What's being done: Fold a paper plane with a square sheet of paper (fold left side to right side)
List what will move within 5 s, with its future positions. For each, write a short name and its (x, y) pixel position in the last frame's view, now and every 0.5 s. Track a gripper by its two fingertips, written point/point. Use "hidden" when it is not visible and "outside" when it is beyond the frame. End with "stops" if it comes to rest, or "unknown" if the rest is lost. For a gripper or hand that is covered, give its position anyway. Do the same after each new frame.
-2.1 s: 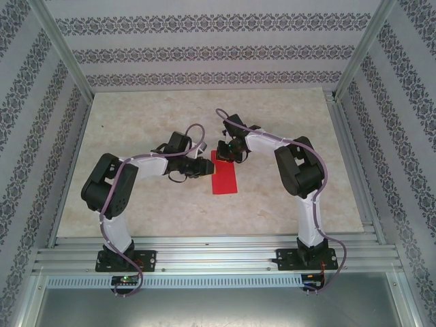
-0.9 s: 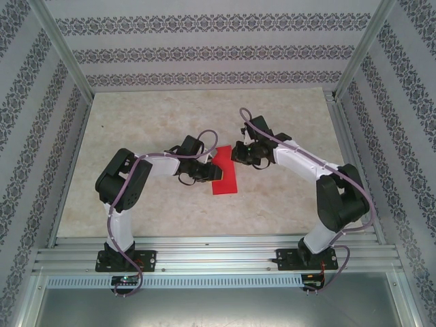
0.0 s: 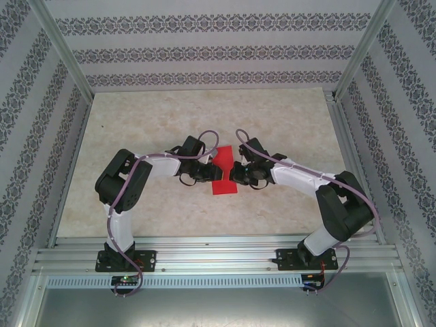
robot's left gripper: (218, 180)/(222, 179) (218, 180)/(222, 179) (218, 180)/(223, 179) (219, 177)/(225, 176) (216, 173)/(223, 172) (217, 168)/(224, 167) (215, 164)/(222, 163) (214, 161)/(219, 160) (216, 167)/(220, 166) (218, 162)/(222, 161) (219, 159)/(223, 158)
robot's right gripper: (231, 179)/(232, 179) (227, 182)/(227, 182) (227, 188)/(228, 188) stops

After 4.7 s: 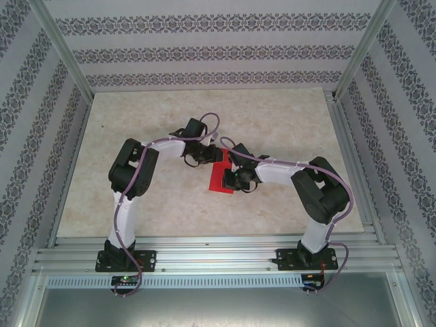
robot's left gripper: (218, 161)/(222, 160) (219, 155)/(223, 154) (218, 148)/(223, 147) (203, 138)/(208, 137) (191, 149)/(196, 148) (207, 165)/(211, 163) (214, 165)/(217, 164) (214, 171)/(217, 170) (212, 182)/(215, 182) (209, 188)/(212, 188) (216, 177)/(217, 177)
robot's right gripper: (224, 188)/(225, 188) (224, 188)/(225, 188) (224, 188)/(225, 188) (222, 187)/(225, 188) (221, 167)/(223, 168) (213, 155)/(214, 155) stops

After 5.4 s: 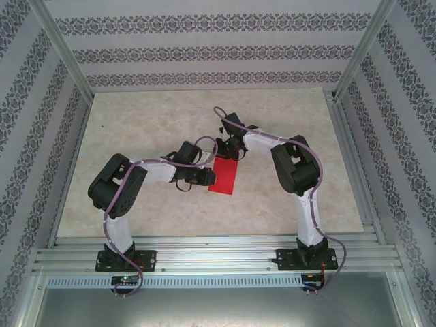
robot's left gripper: (213, 182)/(215, 183) (209, 194)/(212, 195) (209, 190)/(214, 191) (206, 182)/(212, 181) (207, 184)/(213, 182) (208, 184)/(214, 182) (208, 183)/(214, 182) (205, 182)/(212, 181) (210, 184)/(219, 192) (216, 191)/(225, 202) (219, 194)/(221, 196)
robot's right gripper: (214, 157)/(215, 157) (214, 159)/(215, 160) (213, 157)/(216, 158) (233, 152)/(243, 156) (231, 158)/(240, 162) (228, 160)/(235, 164) (226, 167)/(232, 170) (225, 171)/(228, 172) stops

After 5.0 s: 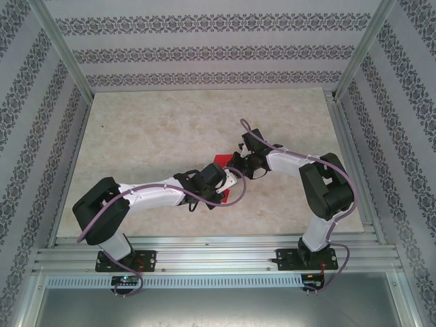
robot's left gripper: (219, 193)/(221, 196) (221, 193)/(221, 194) (220, 182)/(220, 183) (214, 181)/(214, 181) (210, 178)/(211, 179) (206, 184)/(206, 185) (205, 182)/(206, 182) (204, 181)/(204, 181) stops
robot's right gripper: (226, 173)/(227, 173) (228, 165)/(235, 169) (243, 170)/(248, 173) (235, 173)/(238, 174) (232, 172)/(234, 174) (224, 168)/(226, 168) (223, 165)/(226, 166) (221, 186)/(222, 186) stops

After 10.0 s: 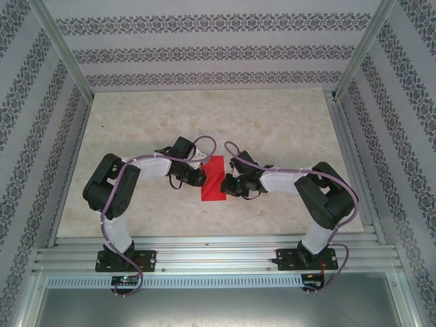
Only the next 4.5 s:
robot's right gripper: (221, 192)/(223, 192) (221, 192)/(223, 192) (221, 192)/(223, 192) (221, 190)/(223, 191) (210, 180)/(212, 181) (209, 182)/(211, 183) (211, 185)/(212, 186) (211, 186)/(213, 187) (216, 195)/(217, 196) (217, 195)/(218, 195)

